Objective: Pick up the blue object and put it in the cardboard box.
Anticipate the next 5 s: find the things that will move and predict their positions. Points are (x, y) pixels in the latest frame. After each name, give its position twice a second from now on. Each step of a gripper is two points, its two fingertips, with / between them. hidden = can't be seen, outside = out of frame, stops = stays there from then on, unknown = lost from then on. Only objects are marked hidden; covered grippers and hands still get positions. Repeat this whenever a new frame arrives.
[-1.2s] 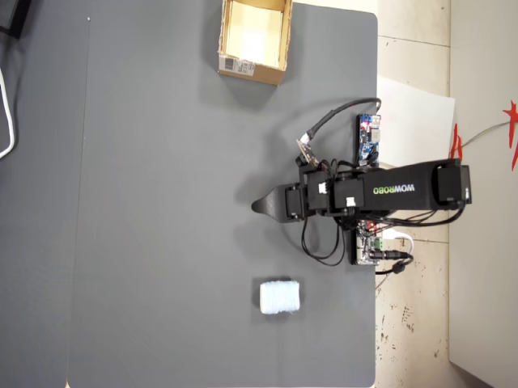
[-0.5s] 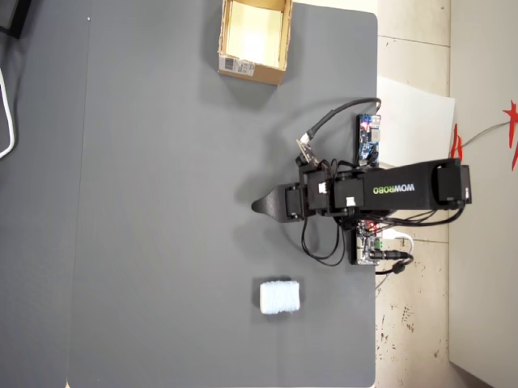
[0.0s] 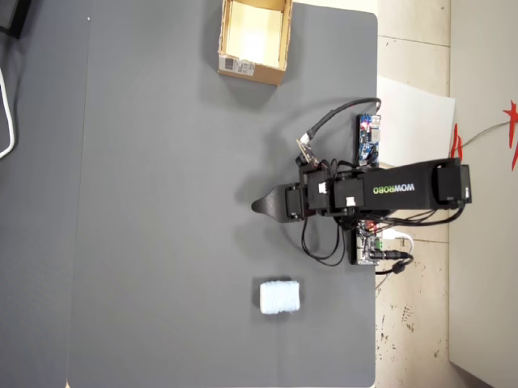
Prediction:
light blue thread spool: (280, 297) (280, 297) (280, 297) (280, 297) (280, 297) (280, 297) (279, 296) (278, 295) (262, 282) (227, 254) (219, 154)
black robot gripper: (252, 206)/(255, 206) (252, 206)/(255, 206) (251, 209)/(254, 209) (254, 225)/(257, 222) (260, 264)/(265, 247) (267, 301)/(273, 270) (274, 307)/(277, 275) (280, 312)/(280, 281) (261, 301)/(264, 272) (217, 268)/(232, 251) (207, 150)/(223, 156)

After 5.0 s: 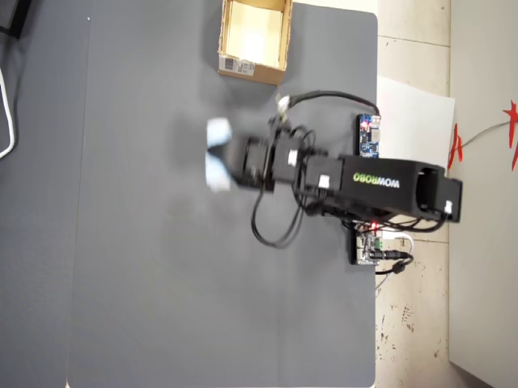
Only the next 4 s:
light blue thread spool: (219, 154) (248, 65) (252, 18) (247, 11) stops
black robot gripper: (207, 150)/(223, 156) (242, 50)/(246, 67) (257, 4)/(253, 29) (237, 43)/(240, 62) (230, 100)/(237, 110) (241, 149)/(245, 154) (251, 197)/(254, 197) stops

